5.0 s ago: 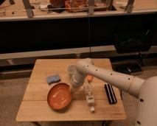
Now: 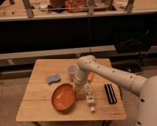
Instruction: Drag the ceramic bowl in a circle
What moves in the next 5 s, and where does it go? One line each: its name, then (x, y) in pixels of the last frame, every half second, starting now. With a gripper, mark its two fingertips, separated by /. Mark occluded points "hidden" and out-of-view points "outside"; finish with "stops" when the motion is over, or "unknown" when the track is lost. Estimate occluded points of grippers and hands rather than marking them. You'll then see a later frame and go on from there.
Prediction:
orange ceramic bowl: (64, 97) (64, 96) (64, 96) (65, 95) (65, 95) (65, 101) (62, 103) (58, 100) (61, 101) (66, 103) (58, 112)
robot's right gripper: (75, 92)/(74, 92) (75, 92)/(74, 92) (75, 91)/(74, 91) (75, 91)/(74, 91) (76, 90)/(75, 90) (78, 96)/(77, 96) (73, 103)/(72, 103) (70, 96)/(69, 96) (73, 91)/(72, 91) (78, 101)/(77, 101) (71, 107)/(70, 107)

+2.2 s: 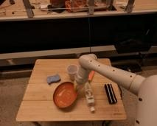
orange ceramic bowl: (65, 95) (65, 105) (61, 102) (59, 100) (63, 102) (63, 107) (57, 108) (60, 98) (66, 98) (65, 103) (60, 107)
robot's right gripper: (77, 91)/(76, 91) (77, 100)/(76, 100) (71, 101)/(70, 101) (69, 93)/(68, 93) (76, 94)/(75, 94) (78, 105)/(77, 105) (68, 104)/(67, 104) (71, 92)/(70, 92) (80, 94)/(79, 94) (80, 105)/(79, 105) (72, 102)/(71, 102)

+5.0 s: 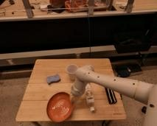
orange ceramic bowl: (60, 107) (61, 95) (62, 95) (63, 103) (63, 111) (60, 106) (58, 93) (61, 89) (67, 99) (64, 102) (56, 103)
robot's right gripper: (72, 102)/(71, 102) (71, 90)/(70, 90) (77, 89)/(76, 89) (84, 102)/(83, 102) (80, 111)/(79, 111) (74, 103)/(73, 103) (68, 87)/(67, 87) (73, 86)/(72, 86) (80, 98)/(79, 97) (81, 102)/(80, 102) (69, 102)/(68, 101)

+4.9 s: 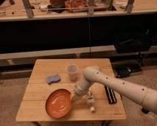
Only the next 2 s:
orange ceramic bowl: (59, 103) (46, 101) (51, 97) (61, 97) (67, 100)
robot's right gripper: (72, 102)/(71, 101) (59, 99)/(58, 98) (62, 94)/(61, 94) (73, 95)/(73, 95) (80, 101)/(79, 101)

